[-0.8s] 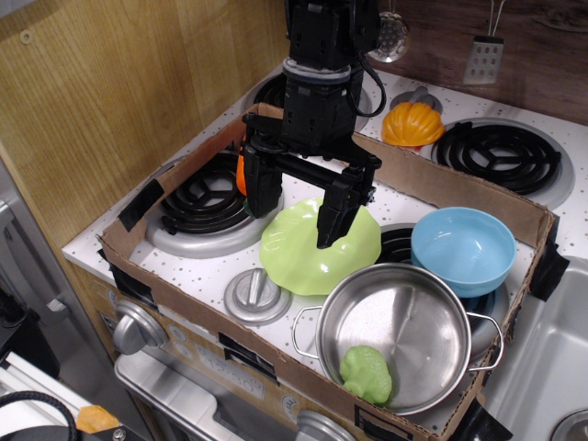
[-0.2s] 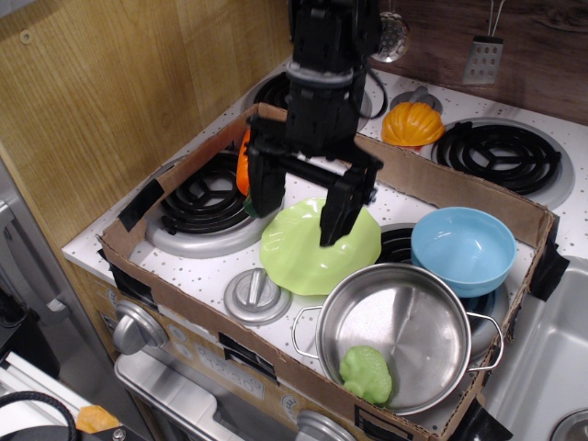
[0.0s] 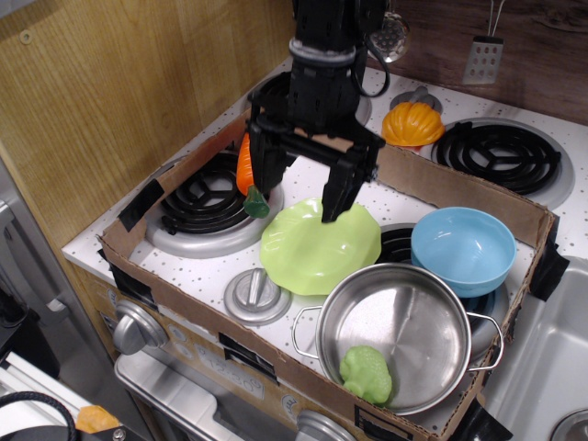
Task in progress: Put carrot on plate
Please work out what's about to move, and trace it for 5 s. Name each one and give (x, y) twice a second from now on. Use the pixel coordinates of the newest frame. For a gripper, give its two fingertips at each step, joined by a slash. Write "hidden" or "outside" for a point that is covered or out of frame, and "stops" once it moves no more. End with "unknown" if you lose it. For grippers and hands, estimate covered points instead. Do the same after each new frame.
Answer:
orange toy carrot: (253, 175) (253, 175) (253, 175) (253, 175) (252, 173) (250, 172) (265, 185) (292, 217) (312, 238) (325, 247) (323, 245)
green toy broccoli: (366, 374) (366, 374) (366, 374) (366, 374) (366, 374) (366, 374) (366, 374) (366, 374) (367, 373) (357, 347) (360, 354)
black robot gripper: (264, 192)/(329, 220) (248, 147)/(321, 159) (225, 167)/(297, 174) (217, 181)/(284, 185) (221, 183)/(278, 187) (227, 186)/(272, 190) (241, 204)/(289, 201) (270, 238)/(320, 230) (291, 260)/(340, 253) (304, 277)/(366, 266) (299, 254)/(376, 245)

